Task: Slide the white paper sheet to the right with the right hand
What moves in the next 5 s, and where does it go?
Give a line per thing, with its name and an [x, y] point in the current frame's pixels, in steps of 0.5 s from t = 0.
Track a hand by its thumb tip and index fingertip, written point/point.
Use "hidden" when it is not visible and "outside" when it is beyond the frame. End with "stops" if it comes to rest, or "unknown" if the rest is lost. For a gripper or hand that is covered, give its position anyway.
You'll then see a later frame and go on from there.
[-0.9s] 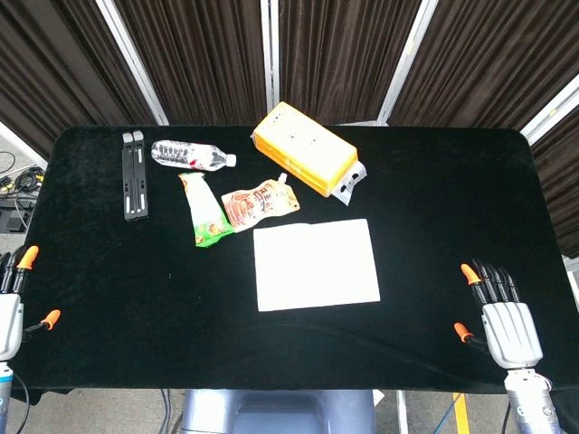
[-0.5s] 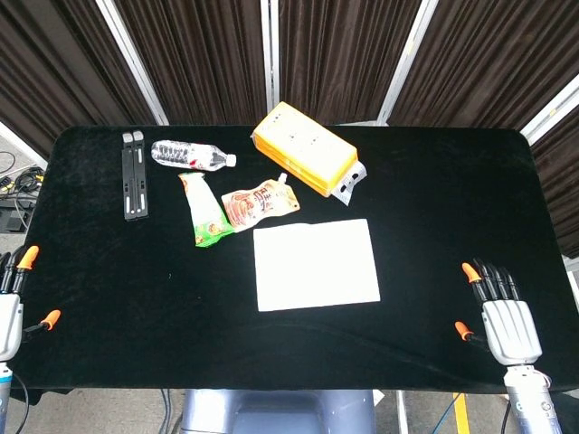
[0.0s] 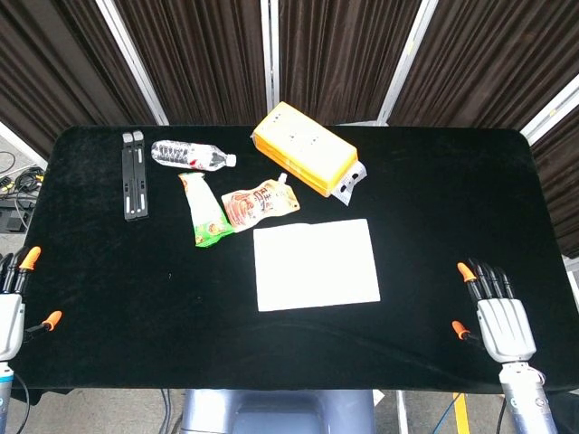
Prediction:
white paper notebook: [316, 265] [316, 265] [316, 265] [316, 265] [316, 265] [316, 265] [316, 265] [316, 265] [319, 253] [330, 239] [346, 238]
left robot hand: [60, 313]/[38, 249] [55, 308]/[30, 243] [53, 306]/[26, 241] [49, 304]/[20, 239] [49, 305]/[19, 240] [44, 303]/[11, 238] [41, 306]/[6, 239] [37, 308]/[1, 242] [39, 308]/[4, 242] [43, 307]/[7, 241] [46, 307]/[10, 241]
right robot hand: [454, 323]/[460, 264] [406, 296]/[408, 237] [347, 293]/[349, 236] [308, 303]/[309, 247] [303, 310]/[305, 257] [306, 311]/[308, 259] [299, 315]/[302, 263] [293, 313]/[297, 263] [297, 293]/[301, 251] [316, 273]/[327, 236] [355, 257]/[374, 221]

